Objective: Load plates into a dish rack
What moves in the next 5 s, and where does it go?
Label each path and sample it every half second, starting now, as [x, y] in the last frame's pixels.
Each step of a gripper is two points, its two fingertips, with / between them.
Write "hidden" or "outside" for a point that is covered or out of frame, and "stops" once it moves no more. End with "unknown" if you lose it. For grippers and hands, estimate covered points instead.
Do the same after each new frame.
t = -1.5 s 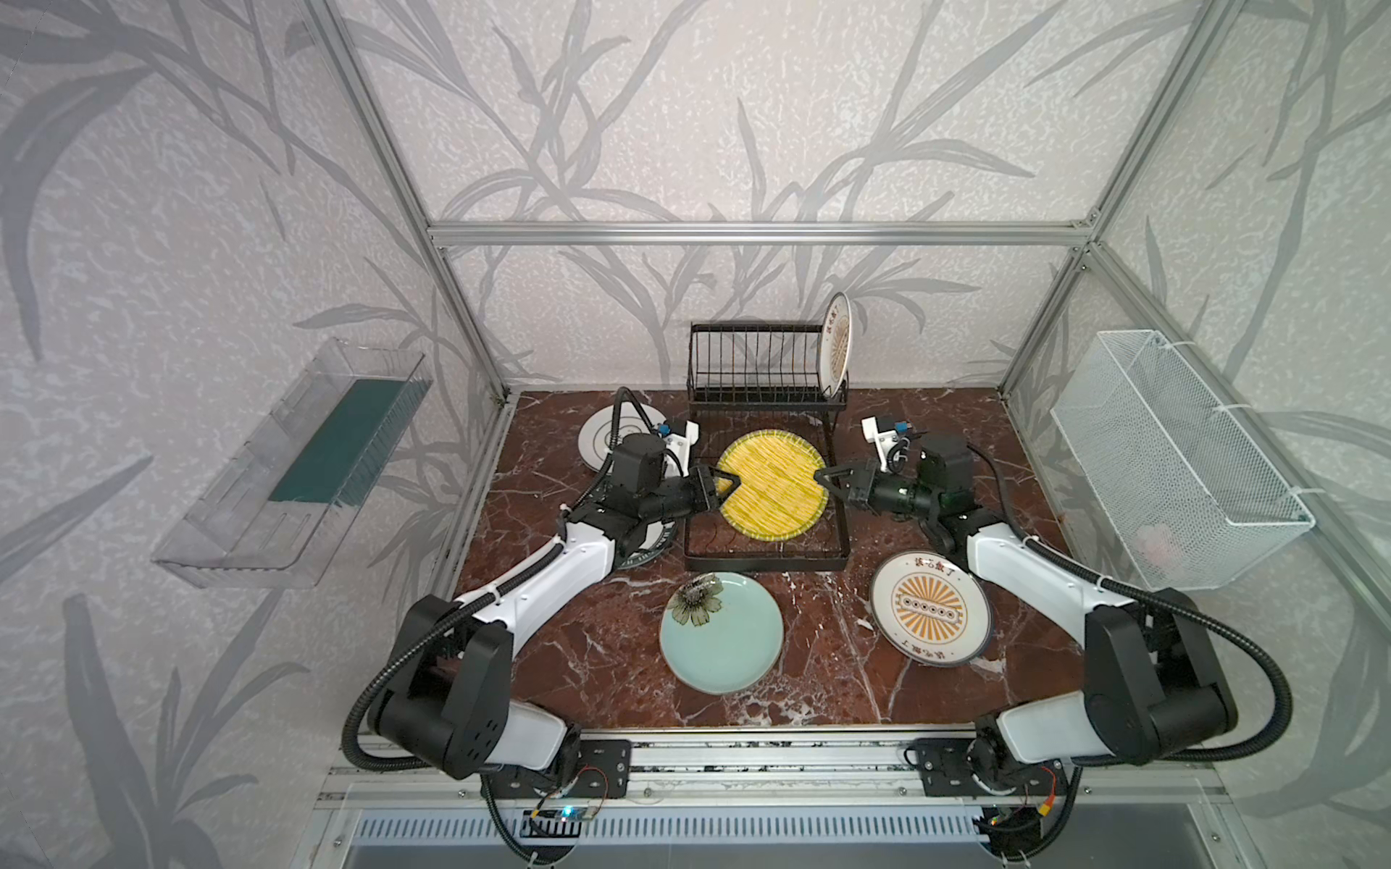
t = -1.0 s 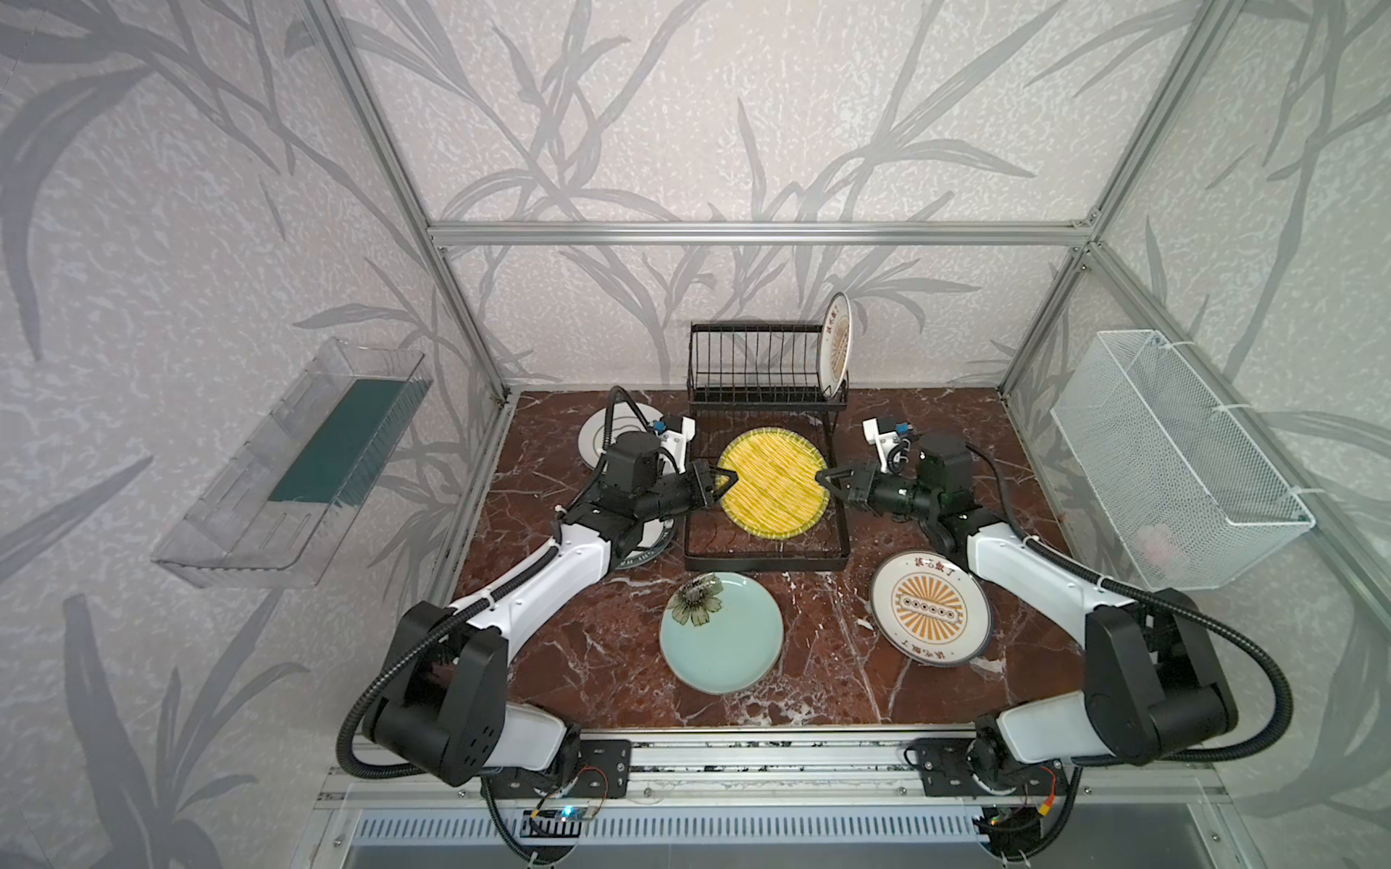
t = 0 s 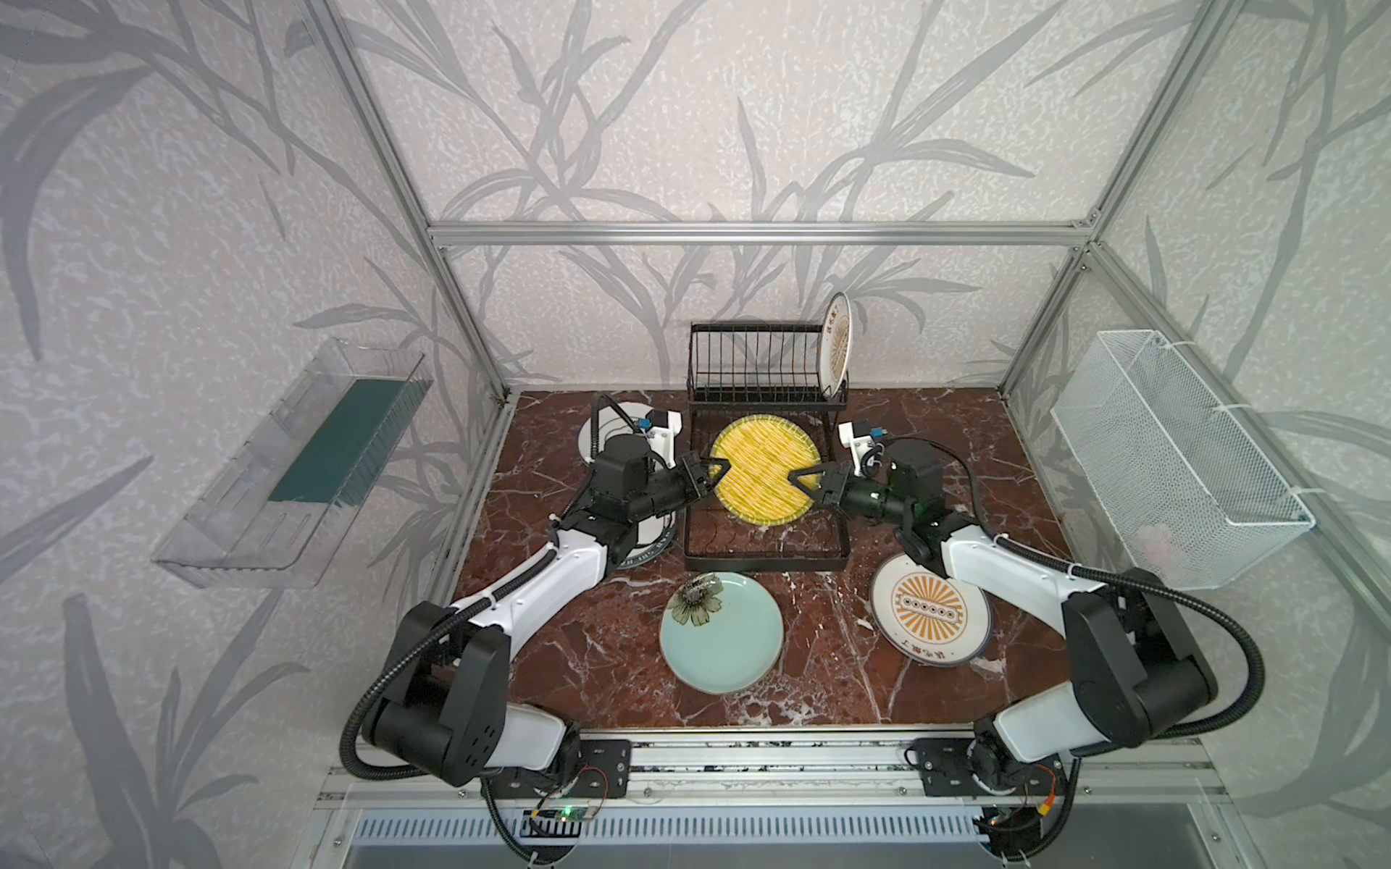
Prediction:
yellow woven plate: [765, 469] [762, 467] [759, 465] [778, 453] [798, 441] [798, 390] [789, 354] [775, 332] [777, 325] hidden hidden
robot's left gripper: [729, 465]/[729, 464] [726, 462]/[726, 462] [721, 468]/[725, 466] [708, 473]/[718, 469] [699, 474]/[709, 471] [696, 476]/[707, 473] [693, 476]/[704, 474] [691, 482]/[702, 480] [692, 486]/[703, 484] stops
robot's right gripper: [787, 477]/[793, 482] [780, 475]/[783, 477] [779, 473]/[780, 474] [789, 477]/[791, 478] [820, 446]/[823, 446] [827, 395]/[831, 395] [808, 362]/[813, 362] [793, 338]/[799, 338] [796, 339]/[801, 339] [803, 325]/[808, 325] [813, 335]/[818, 335]

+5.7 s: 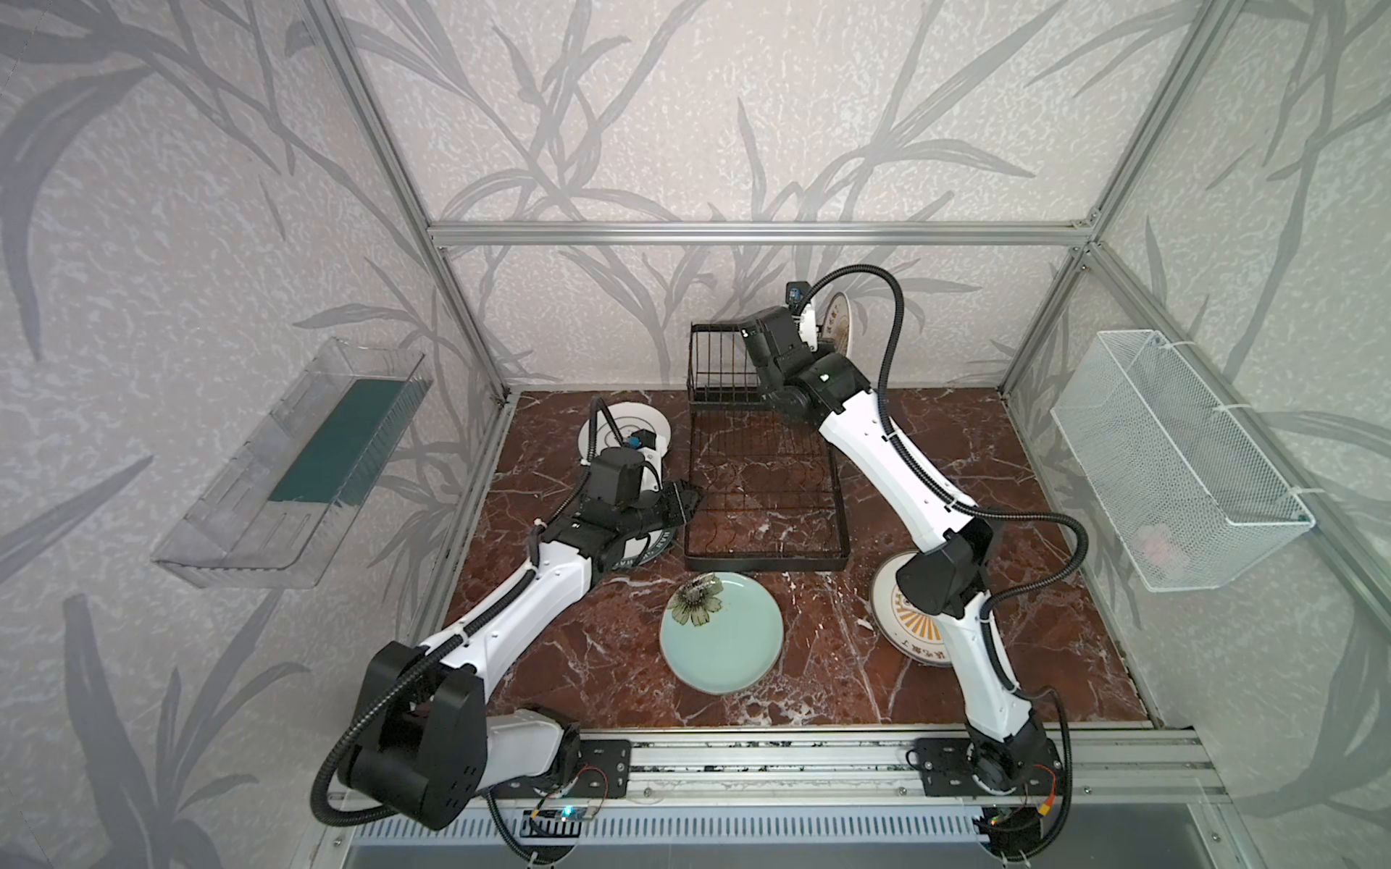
robot's left gripper: [693, 495]/[703, 492] [691, 495]/[701, 493] [690, 495]/[700, 492] [687, 494]/[701, 490] [683, 491]/[705, 485] [678, 491]/[702, 486] [666, 466]/[693, 461] [665, 450]/[692, 446] [678, 491]/[704, 487] [668, 522]/[694, 519] [657, 557]/[683, 552]
robot's right gripper: [814, 344]/[818, 344] [815, 346]/[820, 347] [813, 349]/[817, 349] [811, 348]/[819, 348] [815, 338]/[827, 338] [814, 319]/[830, 319] [820, 313]/[860, 310] [908, 342]/[952, 342] [933, 469]/[968, 471] [900, 549]/[928, 551] [879, 566]/[907, 571]

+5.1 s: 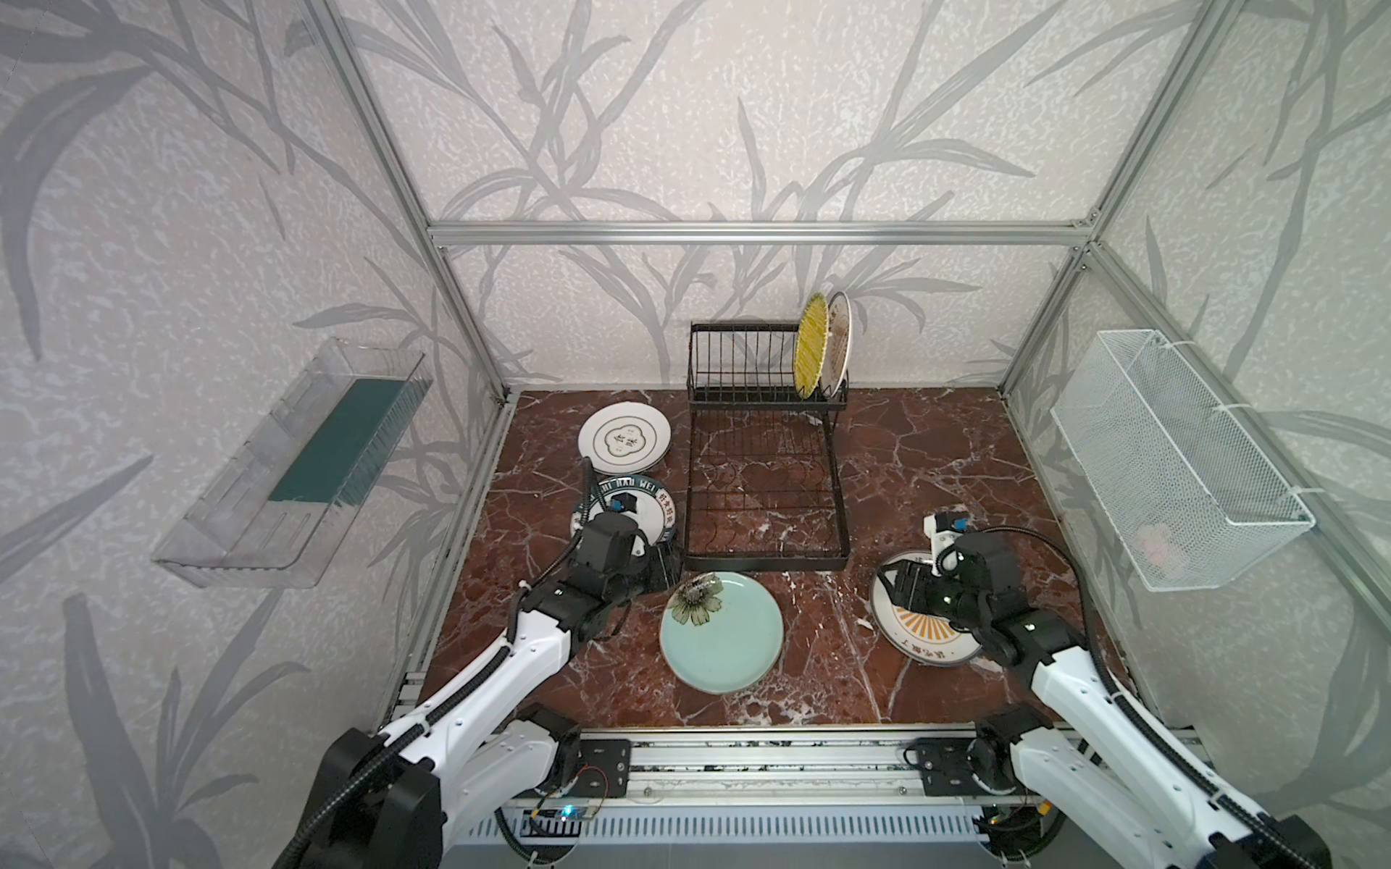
robot's left gripper: [659, 559]/[685, 554] [709, 561]/[734, 558] [762, 578]/[787, 577] [794, 596]/[816, 592] [796, 602]/[818, 597] [817, 614]/[840, 608] [842, 615]/[865, 609] [844, 622]/[865, 615] [856, 620]/[868, 614] stops
robot's right gripper: [879, 572]/[907, 578] [870, 578]/[896, 585] [865, 600]/[889, 606] [855, 613]/[879, 617] [836, 619]/[858, 622] [866, 593]/[885, 599] [925, 581]/[940, 597] [951, 588]/[968, 608] stops

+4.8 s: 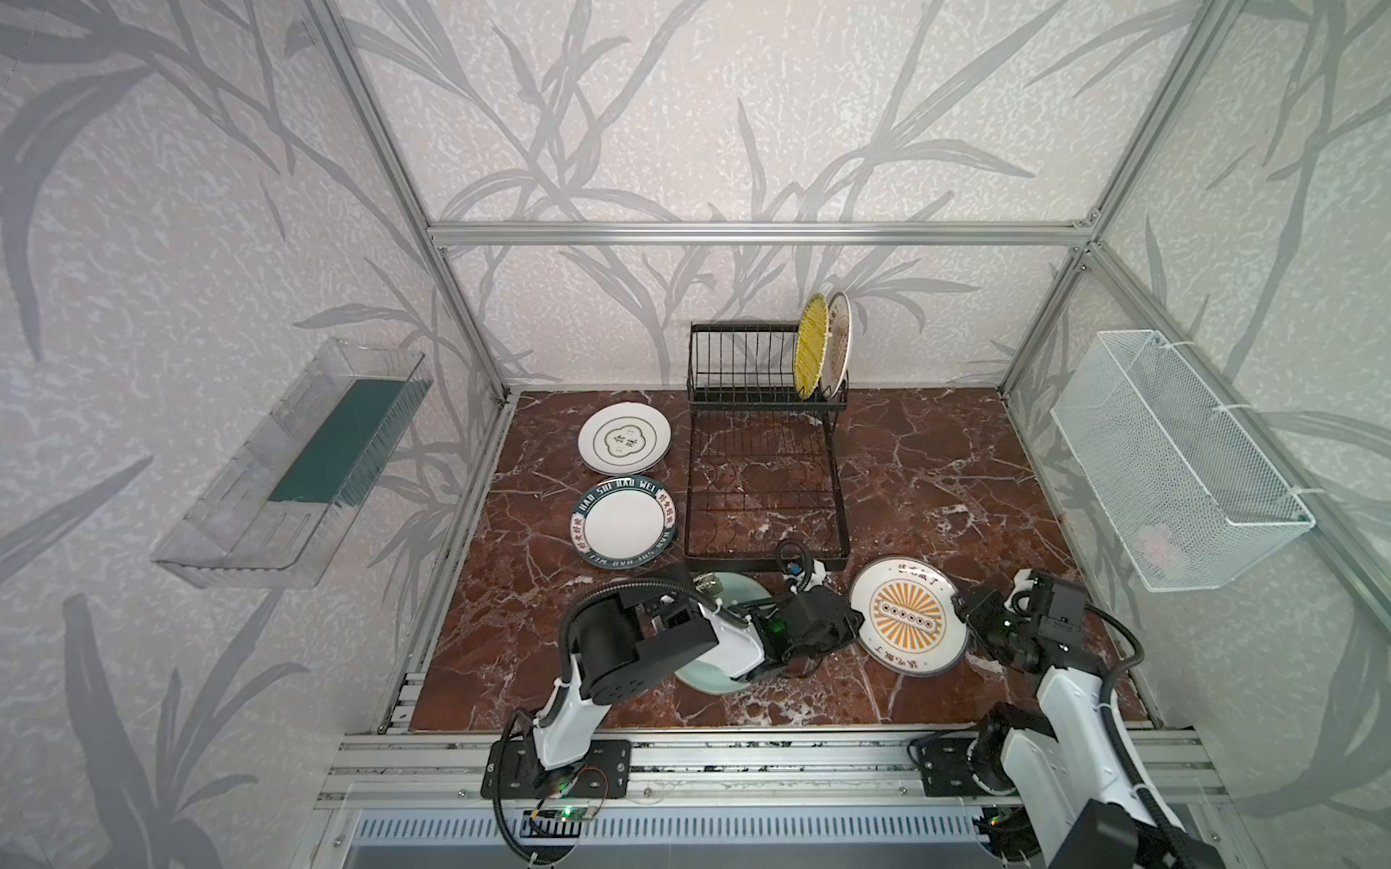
white plate with orange sunburst: [908, 615] [915, 613] [858, 547] [798, 502] [732, 486] [708, 476] [710, 470] [708, 468] [709, 466] [725, 425] [747, 347]
robot's left gripper: [862, 618]/[862, 618] [867, 609]/[867, 609] [842, 561]/[842, 561] [736, 497]/[736, 497] [661, 493]/[661, 493] [664, 494]/[664, 494] [667, 492]/[667, 492] [665, 492]/[665, 492] [661, 497]/[665, 491] [646, 507]/[662, 491] [637, 518]/[657, 502]
robot's right gripper: [952, 597]/[969, 619] [960, 571]/[975, 592] [964, 535]/[977, 552] [897, 524]/[911, 528] [812, 493]/[826, 495] [756, 469]/[774, 471] [733, 469]/[745, 470] [737, 468]/[740, 469] [735, 466]/[739, 466] [754, 422]/[758, 421] [782, 338]/[788, 338]

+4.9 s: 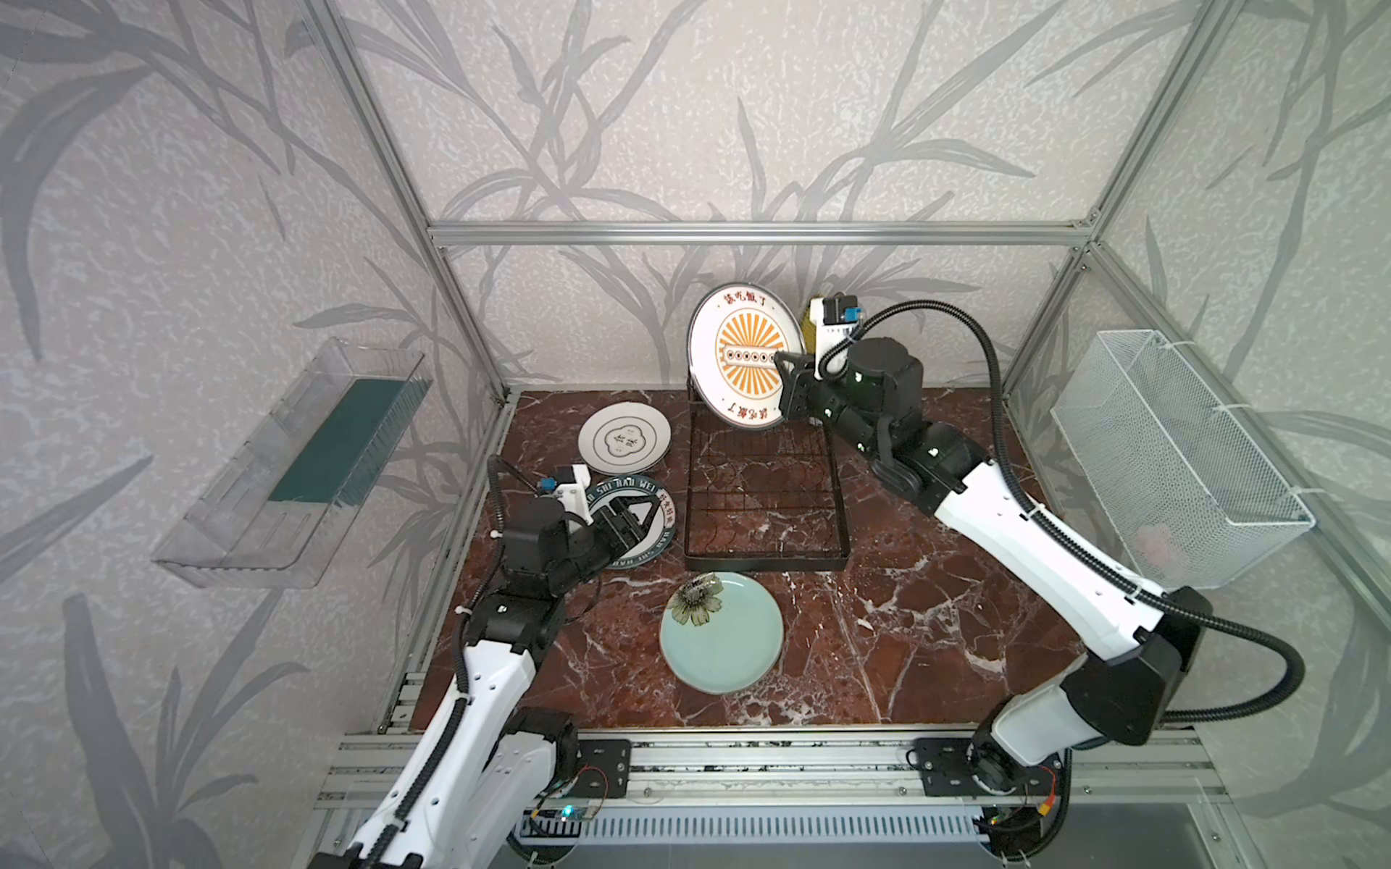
white plate with orange sunburst: [745, 354] [755, 320] [763, 303] [767, 308] hidden hidden [785, 337] stops
robot's right gripper: [778, 354]/[784, 354] [785, 318]/[791, 318] [780, 303]/[786, 303] [789, 313]/[795, 313] [792, 315]/[798, 315] [789, 326]/[795, 326] [786, 336]/[792, 336] [787, 340]/[793, 341] [780, 340]/[801, 341] [778, 336]/[800, 336] [786, 305]/[810, 305]

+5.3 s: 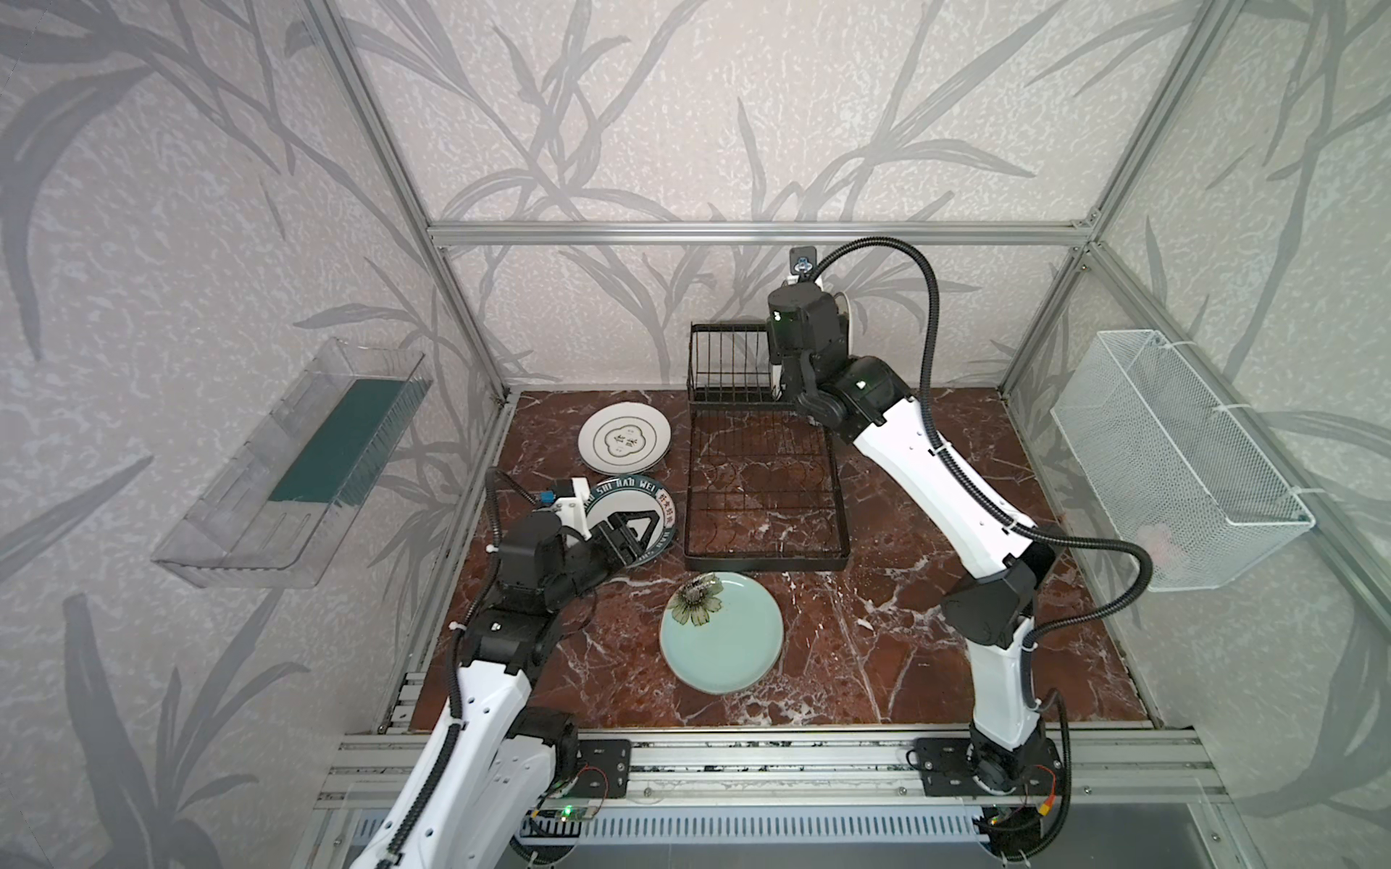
robot's left gripper: [637, 530]/[657, 516] [636, 507]/[658, 496] [637, 497]/[660, 486] [623, 486]/[650, 475] [621, 507]/[647, 495] [617, 528]/[643, 515] [627, 563]/[651, 549] [650, 576]/[674, 564] [654, 593]/[678, 582] stops
robot's right gripper: [799, 308]/[824, 307] [871, 347]/[890, 347] [889, 395]/[903, 395] [862, 454]/[874, 454] [850, 491]/[861, 491] [843, 518]/[853, 518] [830, 549]/[844, 550] [815, 591]/[828, 591] [798, 621]/[810, 622] [777, 628]/[787, 630] [763, 625]/[768, 627]

